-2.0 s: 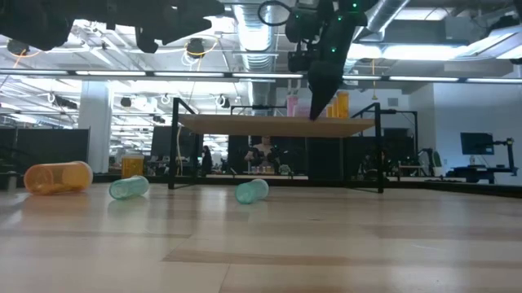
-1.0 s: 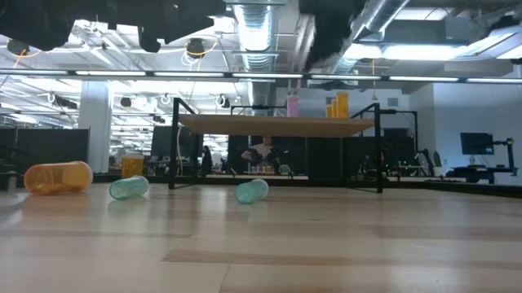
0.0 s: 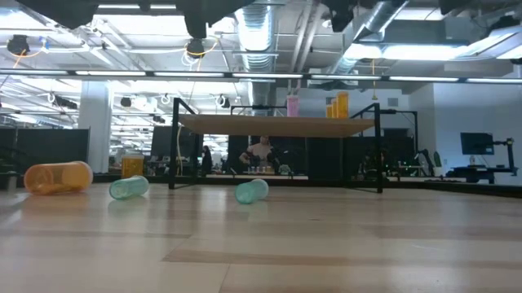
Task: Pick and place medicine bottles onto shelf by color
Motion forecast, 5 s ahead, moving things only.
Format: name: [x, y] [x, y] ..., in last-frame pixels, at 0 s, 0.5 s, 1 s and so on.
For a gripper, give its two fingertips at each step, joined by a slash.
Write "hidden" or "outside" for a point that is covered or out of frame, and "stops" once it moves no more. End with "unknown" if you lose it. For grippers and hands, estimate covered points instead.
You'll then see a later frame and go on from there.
pink medicine bottle: hidden hidden [287, 1] [283, 1] [282, 0] [283, 0] [283, 1] [283, 1] [282, 1] [279, 7] [274, 17]

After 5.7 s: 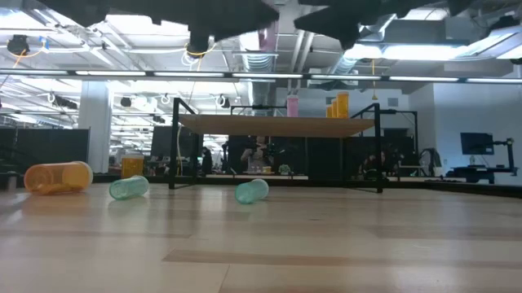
pink medicine bottle: [268, 31] [264, 40] [261, 48] [259, 55] [258, 55] [262, 59] [274, 61] [289, 65] [298, 80] [297, 91] [297, 96]
robot's left gripper: [272, 24]/[277, 19] [265, 41]/[271, 38] [263, 45]/[269, 42] [262, 50]/[268, 48] [262, 49]/[268, 47] [261, 50]/[268, 47] [250, 54]/[265, 52] [243, 53]/[258, 50] [247, 48]/[259, 39] [234, 45]/[243, 30] [234, 45]/[243, 30]
robot's right gripper: [297, 1]/[294, 25] [277, 18]/[281, 36] [257, 24]/[265, 39] [250, 35]/[259, 48] [254, 39]/[259, 47] [257, 43]/[260, 49] [268, 41]/[271, 47] [283, 47]/[287, 53] [291, 65]/[295, 70] [292, 80]/[295, 86] [290, 78]/[294, 84]

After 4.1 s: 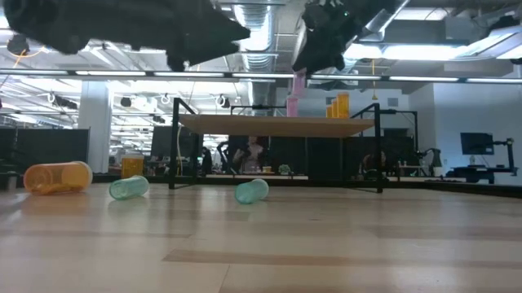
pink medicine bottle: [299, 83] [297, 93] [297, 96] [299, 97] [296, 91] [294, 85] [308, 77] [299, 92] [294, 103] stops
robot's right gripper: [293, 69]/[297, 74] [290, 78]/[294, 83] [291, 79]/[295, 84] [293, 82]/[298, 87] [289, 77]/[294, 83] [287, 84]/[290, 90] [306, 59]/[308, 67] [295, 75]/[298, 82] [286, 91]/[291, 96] [289, 92]/[294, 97] [287, 89]/[295, 96]

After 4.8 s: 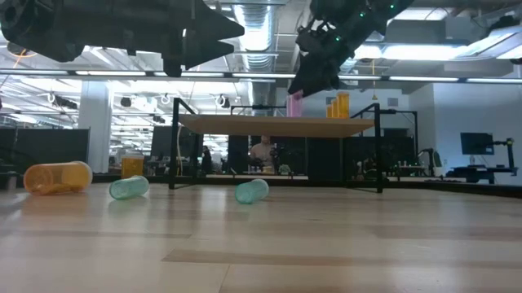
robot's left gripper: [234, 49]/[244, 33] [234, 49]/[244, 33] [234, 56]/[244, 42] [240, 60]/[247, 44] [242, 65]/[249, 48] [233, 63]/[237, 48] [147, 90]/[140, 78] [149, 76]/[147, 62] [106, 101]/[103, 82] [114, 155]/[126, 156] [122, 177]/[141, 179]
robot's right gripper: [288, 92]/[295, 98] [286, 78]/[295, 87] [314, 40]/[320, 52] [357, 7]/[351, 32] [349, 27]/[341, 51] outside/[353, 16] outside/[355, 17] outside/[349, 24] outside/[354, 18] outside/[355, 22] outside/[354, 24]

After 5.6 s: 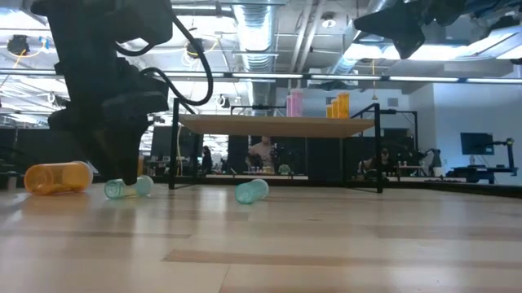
green medicine bottle: [129, 187] [126, 187] [126, 187] [146, 179] [225, 104] [295, 14] [302, 0] hidden hidden [301, 0] [301, 0]
robot's left gripper: [115, 181]/[130, 183] [109, 196]/[121, 198] [110, 196]/[120, 198] [124, 188]/[127, 189] [206, 141]/[206, 139] [295, 25]/[297, 18] outside outside outside stops
robot's right gripper: outside/[354, 26] outside/[355, 26] outside/[354, 26] outside/[354, 21] outside/[351, 10] outside outside outside outside stops

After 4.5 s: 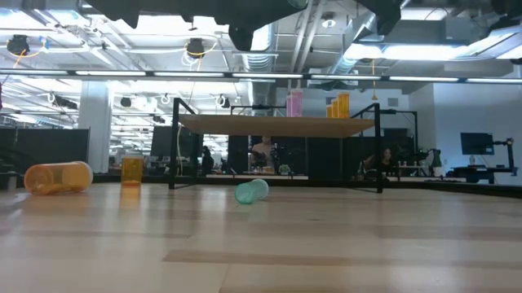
green medicine bottle: [301, 0] [301, 0] [302, 0] [303, 1] [302, 4] [301, 8] [300, 8] [297, 6] [288, 4] [273, 14] [255, 50]
robot's left gripper: [307, 1]/outside [307, 2]/outside [306, 8]/outside [306, 11]/[306, 1] [303, 21]/[304, 11] [303, 24]/[304, 14] [303, 24]/[304, 14] [281, 53]/[285, 40] [226, 49]/[230, 40] [210, 41]/[213, 27] [210, 41]/[212, 27]
robot's right gripper: outside outside outside outside outside outside/[302, 7] outside/[303, 0] outside outside/[288, 0] [281, 1]/[284, 10] [252, 36]/[257, 43]

